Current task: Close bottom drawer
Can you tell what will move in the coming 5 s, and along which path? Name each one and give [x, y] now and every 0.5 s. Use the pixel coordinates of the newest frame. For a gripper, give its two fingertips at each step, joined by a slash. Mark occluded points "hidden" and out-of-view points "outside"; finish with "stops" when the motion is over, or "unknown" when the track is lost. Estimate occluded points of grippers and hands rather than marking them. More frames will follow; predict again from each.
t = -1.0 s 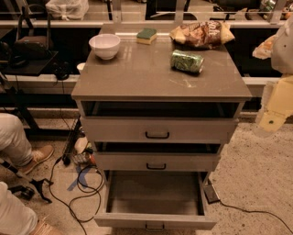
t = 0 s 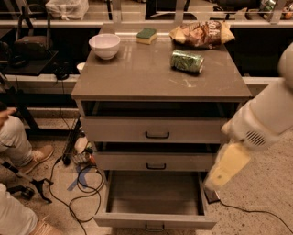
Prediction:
robot gripper with yellow fingers: [212, 190]/[206, 185] [187, 216]/[182, 210] [187, 223]/[182, 218] [186, 227]/[182, 222] [185, 233]/[181, 231] [183, 233]/[179, 233] [180, 233]/[176, 233] [180, 233]/[177, 231] [184, 233]/[180, 233] [184, 233]/[181, 229] [182, 229]/[179, 225]

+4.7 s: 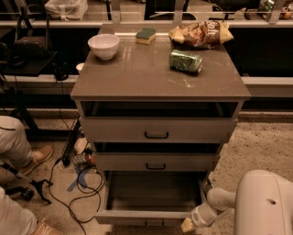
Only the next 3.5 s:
gray drawer with black handle: [154, 196] [155, 190] [155, 185] [155, 185] [155, 182] [155, 177] [155, 174] [156, 172]
robot gripper with yellow fingers: [185, 232]/[181, 228] [181, 227]/[178, 223] [178, 223]/[175, 218] [178, 221]/[175, 217] [177, 213]/[175, 209] [176, 201]/[174, 197] [173, 193]/[172, 188] [172, 189]/[170, 185]

